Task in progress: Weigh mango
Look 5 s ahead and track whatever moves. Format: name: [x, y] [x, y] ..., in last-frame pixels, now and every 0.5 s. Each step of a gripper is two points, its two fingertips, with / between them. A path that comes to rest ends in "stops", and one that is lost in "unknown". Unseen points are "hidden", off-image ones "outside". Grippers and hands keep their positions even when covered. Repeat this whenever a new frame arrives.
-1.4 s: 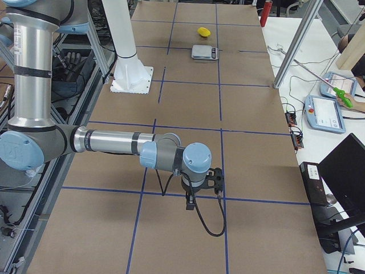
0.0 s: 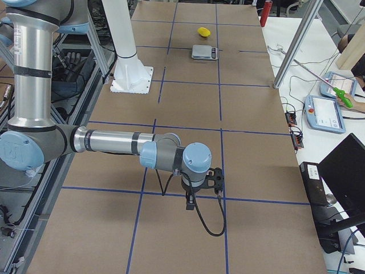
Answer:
yellow mango: [204, 32] [204, 32] [204, 32] [204, 32] [204, 32] [204, 32] [204, 33] [204, 29] [208, 17] [213, 3] [208, 21]
right gripper: outside [209, 18]/[209, 13] [207, 24]/[207, 19] [205, 29]/[205, 24] [203, 33]/[203, 28] [202, 35]/[203, 30] [201, 36]/[202, 32] [201, 33]/[202, 29] [206, 21]/[206, 17] [211, 7]/[211, 3] [207, 26]/[207, 22]

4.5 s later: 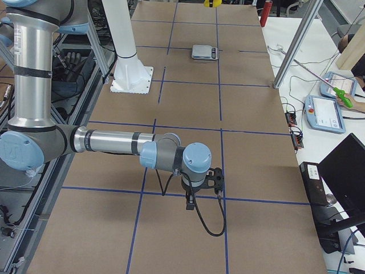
yellow mango: [213, 2] [208, 21] [205, 38] [202, 47] stops
right gripper: [211, 7]/[211, 3] [207, 26]/[207, 21] [203, 42]/[204, 38] [201, 49]/[202, 45] [205, 36]/[206, 31] [209, 22]/[210, 17] [213, 11]/[213, 5] outside outside outside outside

